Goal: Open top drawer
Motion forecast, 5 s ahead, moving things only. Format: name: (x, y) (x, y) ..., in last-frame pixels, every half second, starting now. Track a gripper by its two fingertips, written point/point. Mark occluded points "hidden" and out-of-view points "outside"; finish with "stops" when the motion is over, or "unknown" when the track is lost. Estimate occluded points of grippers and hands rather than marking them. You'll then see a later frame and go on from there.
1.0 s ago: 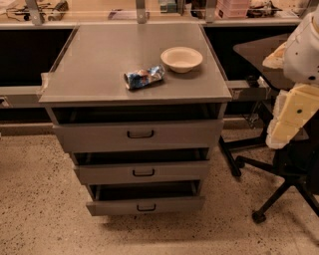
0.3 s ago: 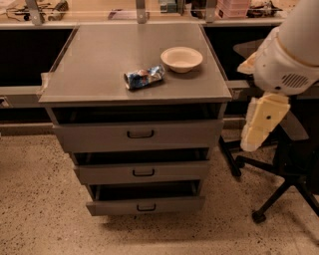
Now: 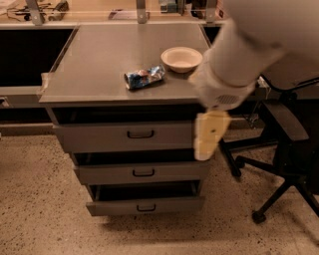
robot gripper with yellow fingers: (201, 158)/(189, 80) (169, 193)/(162, 124) (171, 205)/(163, 139) (158, 186)/(153, 128) (146, 176)/(142, 127) (140, 174)/(138, 129) (139, 167)/(138, 127) (137, 163)/(137, 125) (136, 162)/(135, 125) (132, 156)/(131, 130) (130, 158)/(130, 136)

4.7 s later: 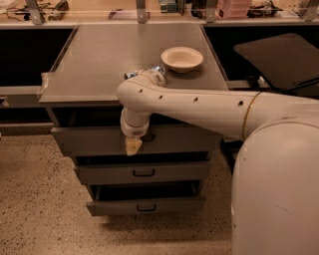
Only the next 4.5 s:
grey drawer with black handle: (139, 129) (139, 134) (139, 139) (139, 143) (139, 144) (139, 148) (139, 156) (139, 164) (139, 168) (139, 168)
robot gripper with yellow fingers: (131, 154)/(130, 132) (130, 160)/(130, 138) (130, 166)/(129, 143) (131, 173)/(129, 147) (134, 182)/(132, 145) (134, 190)/(130, 150) (128, 196)/(122, 165) (126, 202)/(118, 175) (134, 208)/(122, 163) (140, 212)/(125, 151)

